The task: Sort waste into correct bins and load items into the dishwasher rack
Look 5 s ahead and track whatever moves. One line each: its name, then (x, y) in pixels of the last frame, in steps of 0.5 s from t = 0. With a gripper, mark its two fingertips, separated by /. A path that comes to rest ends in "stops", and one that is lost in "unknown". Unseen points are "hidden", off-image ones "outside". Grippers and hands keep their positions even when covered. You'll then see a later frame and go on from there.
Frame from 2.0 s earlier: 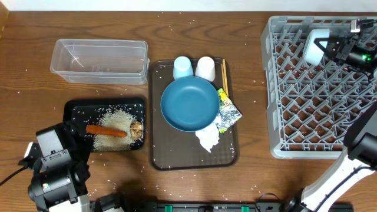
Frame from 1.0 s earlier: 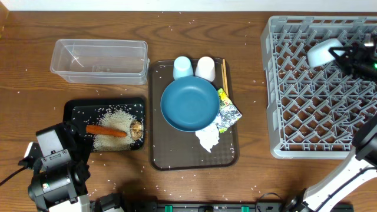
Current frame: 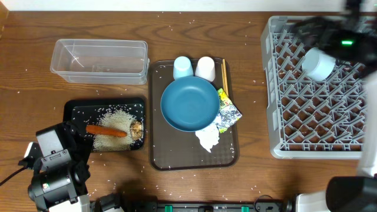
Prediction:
dark blue plate: (190, 104) (190, 104) (190, 104) (192, 103) (195, 101) (197, 98) (219, 86) (277, 72) (317, 74) (319, 77) (329, 81)
robot's right gripper: (287, 29)/(309, 37) (183, 89)/(204, 77) (164, 129)/(179, 114) (172, 128)/(183, 118) (176, 120)/(176, 120) (166, 120)/(166, 120) (197, 89)/(197, 89) (271, 66)/(271, 66) (326, 64)/(326, 64) (319, 71)/(319, 71) (337, 79)/(337, 79)

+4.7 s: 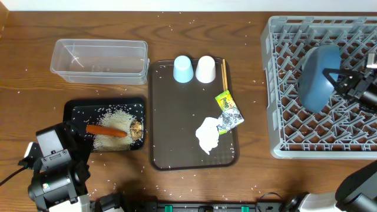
dark blue plate: (319, 78) (335, 82) (337, 93) (335, 106) (334, 112) stops
robot's right gripper: (325, 72)/(325, 72) (344, 84)/(344, 84) (346, 92)/(343, 106) (345, 90)/(342, 114) (360, 77)/(373, 94) (322, 48)/(322, 48) (317, 60)/(317, 60) (334, 61)/(334, 61) (319, 52)/(319, 52) (322, 62)/(322, 62) (338, 46)/(338, 46)

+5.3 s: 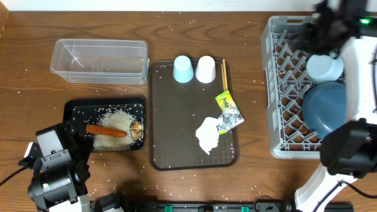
crumpled white napkin: (208, 135) (208, 135) (208, 135) (208, 135) (207, 135) (203, 135) (188, 120) (159, 82) (130, 45) (126, 56) (121, 65)
robot's right gripper: (284, 42)/(294, 45) (207, 96)/(235, 90) (196, 131)/(225, 127) (190, 142)/(217, 141) (195, 140)/(218, 140) (205, 139)/(205, 139) (178, 113)/(178, 113) (144, 69)/(144, 69) (128, 53)/(131, 52) (115, 67)/(138, 61) (146, 65)/(176, 56)

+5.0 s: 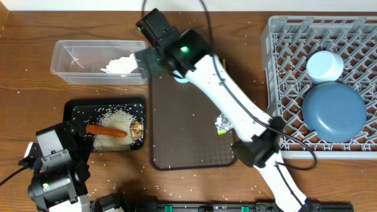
yellow foil wrapper: (228, 114) (228, 114) (228, 114) (226, 118) (224, 120) (219, 123) (219, 124) (216, 126) (213, 128) (209, 130) (204, 133)
wooden chopsticks: (226, 90) hidden hidden hidden hidden hidden hidden hidden (221, 97) stops
robot's right gripper: (146, 65)/(176, 56) (204, 80)/(234, 72) (216, 108)/(243, 99) (217, 118)/(234, 112) (221, 117)/(230, 114) (223, 111)/(228, 110) (212, 114)/(222, 111) (217, 116)/(217, 116) (205, 110)/(212, 108) (202, 118)/(215, 112) (206, 121)/(206, 121)

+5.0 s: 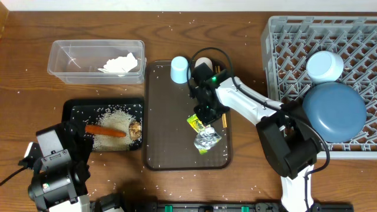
yellow foil wrapper: (204, 133) (191, 127) (190, 125) (189, 125) (186, 125) (179, 125) (161, 86) (142, 55) (130, 47) (122, 56) (123, 63)
robot's right gripper: (206, 121)/(206, 121) (194, 109)/(194, 109) (178, 92)/(191, 87) (185, 127)/(200, 122) (184, 125)/(198, 121) (188, 125)/(188, 125) (166, 84)/(166, 84) (148, 54)/(148, 54) (133, 44)/(133, 44) (124, 61)/(132, 59) (120, 62)/(138, 57)

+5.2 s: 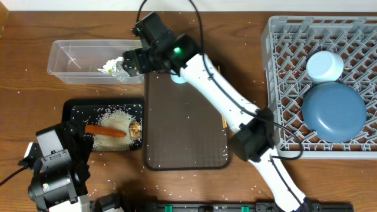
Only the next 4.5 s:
pale pink cup: hidden (203, 71) (203, 71) (203, 71) (208, 64) (218, 47) (284, 33) (357, 48) (363, 74) (362, 75)
robot's right gripper: (129, 66)/(156, 60) (202, 51)/(232, 48) (199, 62)/(225, 58) (193, 71)/(217, 66) (199, 70)/(213, 68) (208, 52)/(223, 50) (284, 23)/(303, 26) outside outside (298, 24)/(320, 33)

